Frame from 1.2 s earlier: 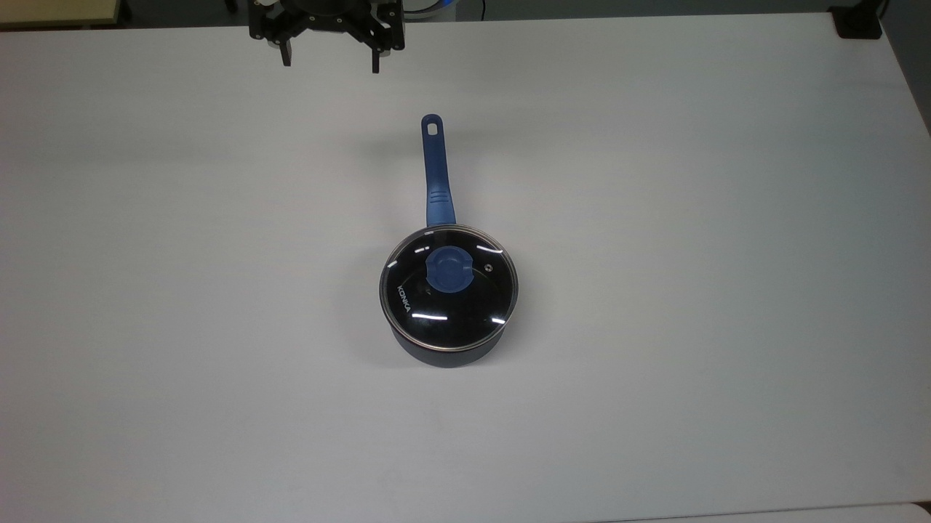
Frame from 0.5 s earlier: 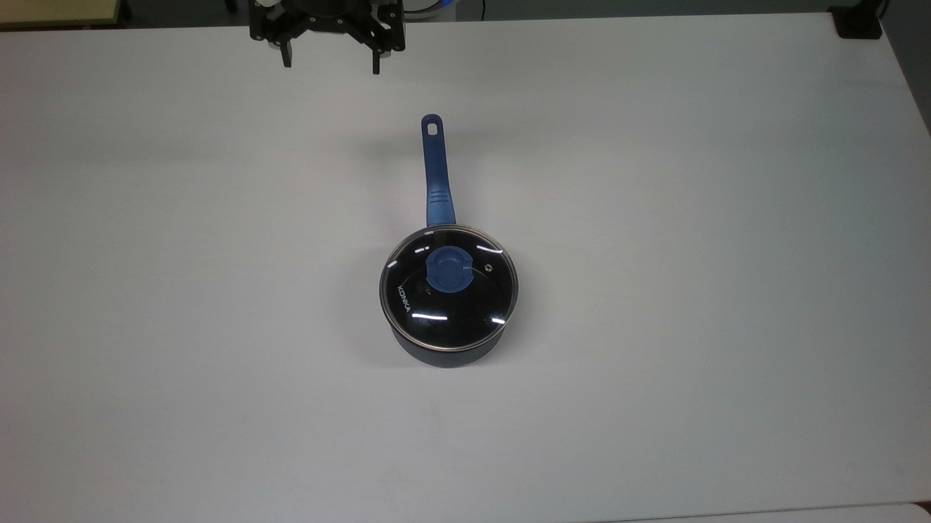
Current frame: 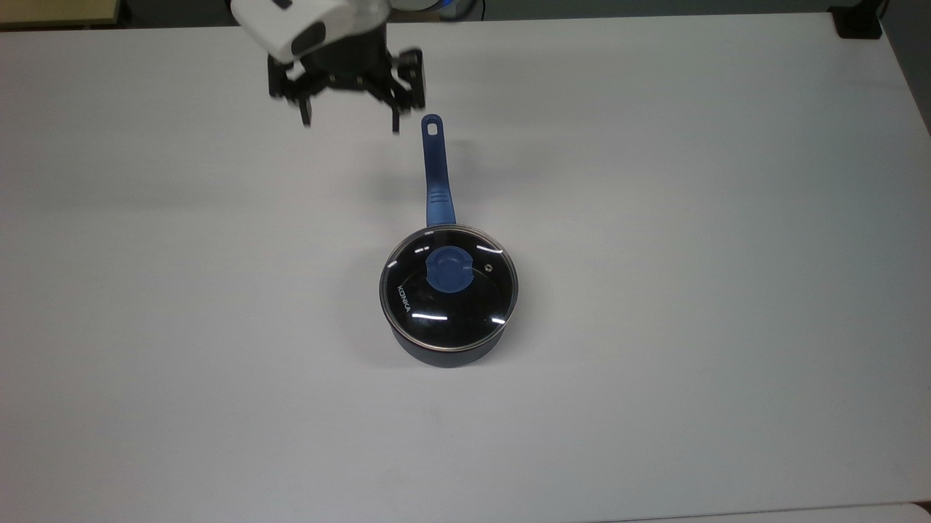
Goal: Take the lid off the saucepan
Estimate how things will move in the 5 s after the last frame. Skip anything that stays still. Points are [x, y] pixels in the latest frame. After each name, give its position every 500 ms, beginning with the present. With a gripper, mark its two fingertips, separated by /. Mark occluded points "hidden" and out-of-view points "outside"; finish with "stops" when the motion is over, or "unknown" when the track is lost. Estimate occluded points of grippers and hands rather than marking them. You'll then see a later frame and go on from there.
glass lid with blue knob: [448, 286] [448, 286] [448, 286] [448, 286] [447, 286] [437, 284] [345, 244] [312, 212] [327, 210] stops
black two-finger gripper: [307, 125]/[396, 132] [359, 197]/[446, 207] [389, 254]/[472, 267] [401, 273]/[482, 282] [414, 276]/[480, 280] [411, 271]/[465, 274] [314, 234]/[368, 238] [281, 204]/[332, 208] [299, 202]/[346, 204] [298, 205]/[358, 207] [274, 154]/[351, 156]

